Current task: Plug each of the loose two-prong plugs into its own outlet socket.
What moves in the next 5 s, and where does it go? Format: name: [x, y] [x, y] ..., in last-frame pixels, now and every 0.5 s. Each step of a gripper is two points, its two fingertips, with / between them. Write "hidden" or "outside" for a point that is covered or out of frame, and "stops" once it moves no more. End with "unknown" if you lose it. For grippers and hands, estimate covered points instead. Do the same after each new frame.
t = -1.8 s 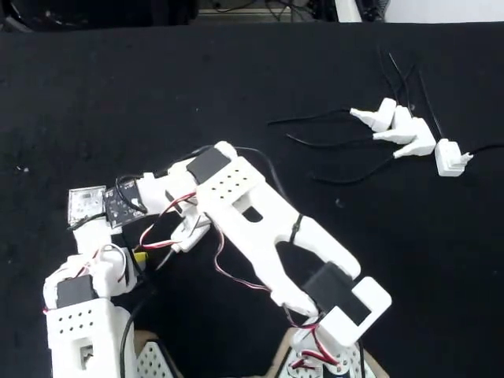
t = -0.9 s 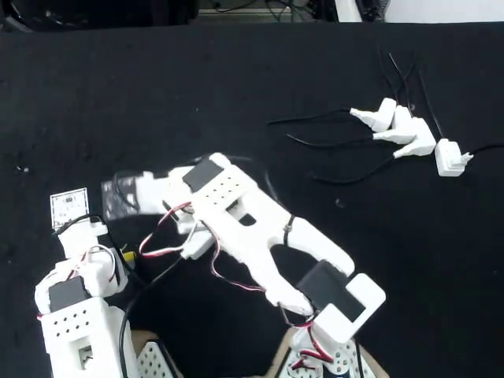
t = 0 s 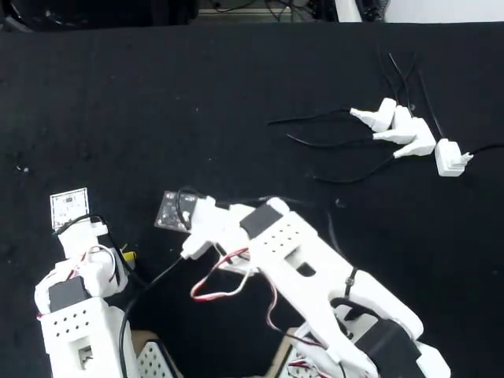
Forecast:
white two-prong plug with black cord: [194, 247] [188, 248] [174, 239] [180, 226] [192, 237] [203, 248] [203, 250] [183, 239] [213, 212] [240, 207] hidden
white outlet socket with black cord: [200, 242] [195, 242] [179, 228] [184, 213] [196, 225] [208, 236] [207, 239] [187, 229] [219, 202] [248, 198] hidden
right gripper: [198, 247]/[203, 233] [194, 248]/[199, 234] [179, 229]/[184, 215] [184, 213]/[188, 199] [196, 225]/[201, 211] [208, 237]/[214, 223] [207, 240]/[214, 227] [187, 230]/[194, 217] [218, 204]/[225, 191] [246, 199]/[253, 187] [253, 204]/[249, 192]

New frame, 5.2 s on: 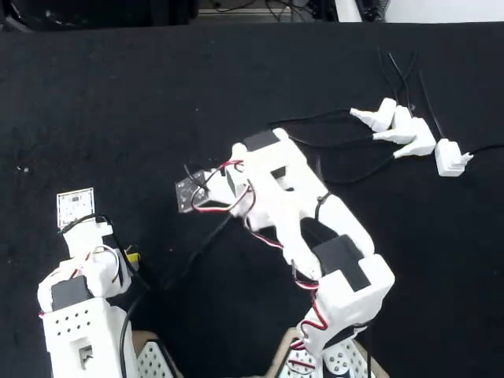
white two-prong plug with black cord: hidden hidden hidden hidden hidden [339, 145] [472, 146] [468, 145] [465, 137] stops
white outlet socket with black cord: hidden hidden hidden hidden hidden hidden [491, 132] [484, 132] [477, 128] stops
white joined plug and socket: [451, 158] [451, 158] [451, 158] [451, 158] [451, 158] [451, 158] [453, 158] [472, 157] [475, 160] stops
left gripper: [139, 257]/[100, 254] [139, 257]/[100, 254] [139, 257]/[100, 254] [139, 257]/[100, 254] [139, 257]/[100, 254] [139, 257]/[100, 254] [139, 257]/[100, 254] [139, 257]/[100, 254] [139, 257]/[100, 254] [122, 251]/[98, 250] [109, 246]/[96, 247]
right gripper: [254, 207]/[244, 195] [246, 199]/[239, 185] [238, 190]/[234, 176] [235, 185]/[232, 170] [256, 177]/[253, 163] [342, 142]/[353, 132] [482, 143]/[496, 139] [476, 139]/[491, 137] [466, 129]/[489, 131] [465, 124]/[493, 128] [436, 138]/[465, 138]

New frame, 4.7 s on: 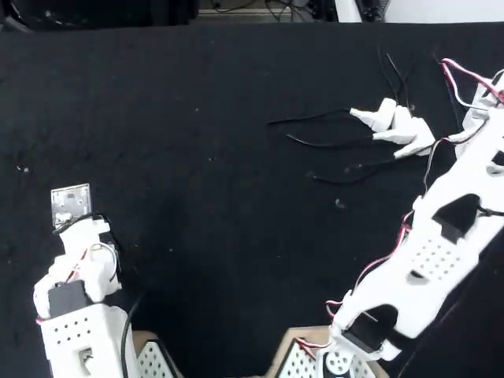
left gripper: [110, 246]/[96, 247] [108, 245]/[96, 246] [109, 244]/[99, 245] [124, 242]/[115, 243] [132, 243]/[124, 243] stops
right gripper: [468, 123]/[496, 126] [414, 147]/[444, 145] [362, 180]/[392, 174] [322, 236]/[351, 230] [313, 250]/[344, 245] [312, 256]/[343, 248] stops

